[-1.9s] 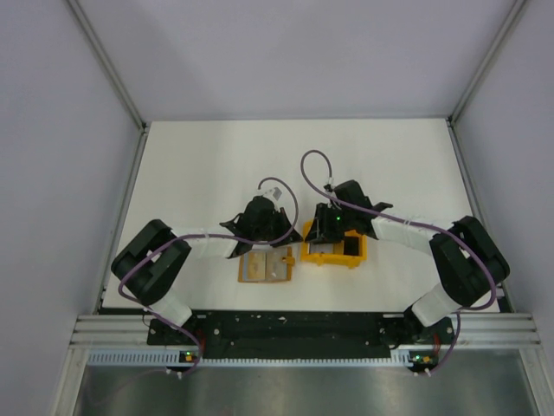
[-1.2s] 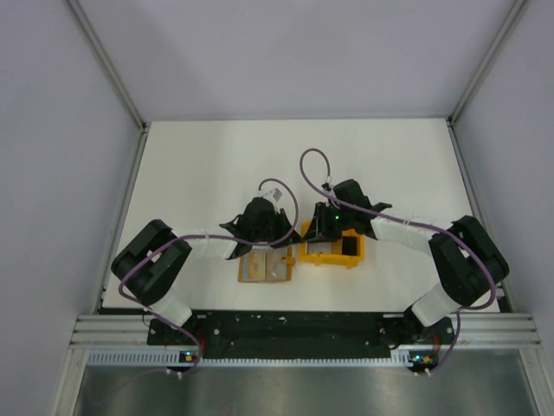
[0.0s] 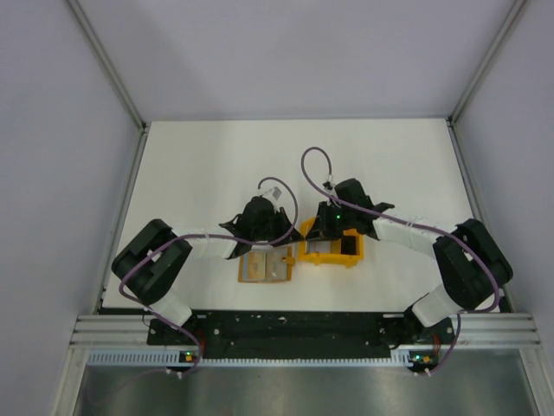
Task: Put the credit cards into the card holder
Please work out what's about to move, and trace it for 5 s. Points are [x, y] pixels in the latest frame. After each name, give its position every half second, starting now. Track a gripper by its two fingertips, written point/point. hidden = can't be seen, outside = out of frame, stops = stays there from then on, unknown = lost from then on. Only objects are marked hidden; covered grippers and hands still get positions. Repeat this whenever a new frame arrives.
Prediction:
silver credit card: [319, 244] [316, 243] [314, 242] [313, 241] [315, 241] [319, 238] [321, 234] [299, 240] [284, 247] [282, 257] [281, 257]
robot's left gripper: [303, 238]/[303, 238] [303, 238]/[303, 238] [303, 238]/[303, 238] [303, 239]/[303, 239] [303, 239]/[303, 239] [304, 240]/[304, 240] [299, 238]/[304, 237] [261, 227]/[284, 222] [226, 262]/[247, 252] [244, 264]/[255, 259] [249, 263]/[254, 261]
robot's right gripper: [306, 238]/[307, 239] [307, 238]/[307, 238] [310, 239]/[311, 239] [317, 238]/[317, 238] [316, 238]/[316, 238] [317, 240]/[317, 240] [330, 227]/[330, 227] [320, 221]/[320, 221] [280, 253]/[280, 253] [284, 256]/[284, 256] [284, 255]/[284, 255]

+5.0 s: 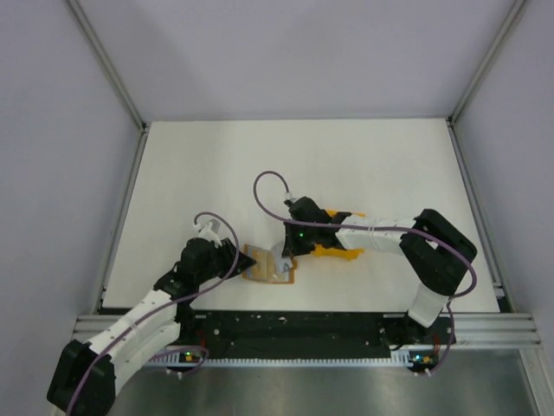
silver credit card: [281, 257] [281, 257] [282, 255] [284, 252] [286, 249] [280, 248] [264, 249] [262, 248] [270, 251] [285, 258] [276, 258]
robot's right gripper: [284, 255]/[284, 255] [284, 254]/[284, 254] [283, 254]/[283, 254] [283, 253]/[283, 253] [283, 253]/[283, 253] [285, 236]/[285, 236] [262, 244]/[262, 244] [261, 242]/[261, 242] [271, 244]/[271, 244] [285, 253]/[285, 253] [274, 257]/[274, 257]

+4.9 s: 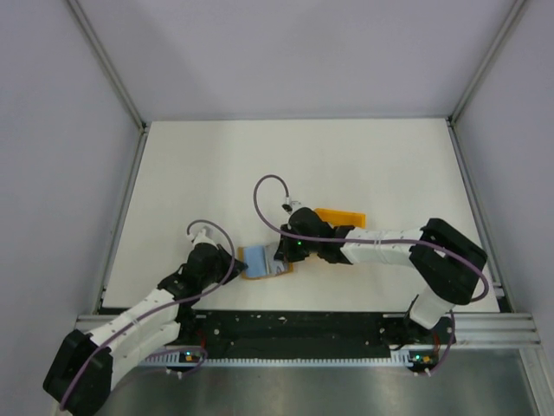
yellow plastic bin: [334, 234] [334, 234] [334, 234] [334, 234] [334, 234] [334, 234] [334, 234] [334, 234] [334, 234] [337, 234] [346, 234]
silver credit card: [276, 258] [276, 257] [274, 258] [273, 257] [268, 259] [264, 261] [261, 261] [257, 262] [255, 262] [254, 261] [251, 258]
robot's right gripper: [275, 256]/[275, 256] [272, 254]/[272, 254] [271, 256]/[271, 256] [271, 253]/[271, 253] [265, 257]/[265, 257] [263, 257]/[270, 257] [259, 261]/[267, 260] [258, 262]/[265, 260] [256, 263]/[262, 262] [272, 232]/[280, 231] [296, 239]/[304, 238]

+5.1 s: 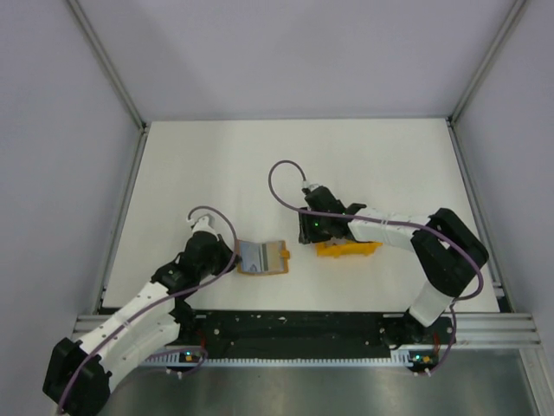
yellow plastic bin: [348, 234] [375, 229] stops
orange card holder: [262, 257] [269, 257] [273, 255] stops
robot's left gripper: [239, 258]/[239, 258] [250, 250]/[255, 249] [265, 251]/[271, 250] [271, 255]/[277, 254] [269, 256]/[272, 255] [269, 256]/[269, 256] [264, 257]/[264, 257] [265, 256]/[266, 256] [269, 253]/[269, 253] stops
robot's right gripper: [301, 239]/[309, 238] [303, 244]/[310, 241] [294, 255]/[298, 248] [286, 254]/[288, 245] [286, 260]/[287, 252] [281, 258]/[282, 248] [279, 259]/[278, 249] [283, 258]/[283, 257] [288, 261]/[289, 256] [288, 262]/[293, 244] [283, 263]/[286, 245]

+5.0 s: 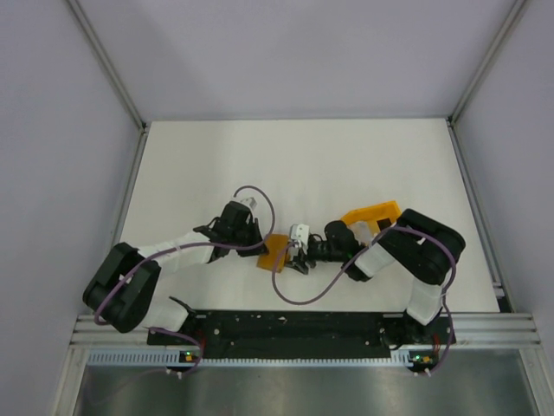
robot's right gripper: [282, 262]/[286, 246] [280, 256]/[281, 249] [288, 255]/[288, 255] [286, 256]/[286, 255] [283, 257]/[283, 257] [285, 268]/[285, 268] [288, 275]/[287, 264] [285, 272]/[285, 262] [281, 275]/[280, 267] [277, 271]/[277, 271] [281, 272]/[281, 271]

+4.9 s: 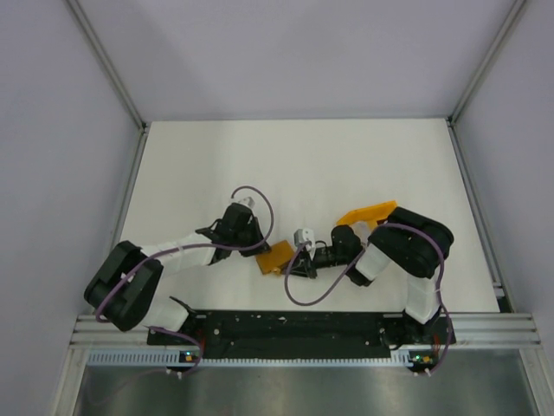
robot's left gripper: [268, 249]/[268, 249] [266, 254]/[266, 254] [248, 254]/[258, 252] [250, 259]/[261, 256] [262, 265]/[267, 263] [256, 264]/[263, 262] [256, 254]/[263, 252] [260, 251]/[263, 250] stops
robot's right gripper: [280, 271]/[280, 271] [286, 257]/[287, 251] [292, 260]/[296, 257] [280, 271]/[284, 270] [282, 251]/[286, 251] [291, 232]/[300, 230] [287, 250]/[294, 246] [281, 250]/[288, 246] [281, 254]/[290, 250] [285, 252]/[291, 249] [287, 249]/[288, 249]

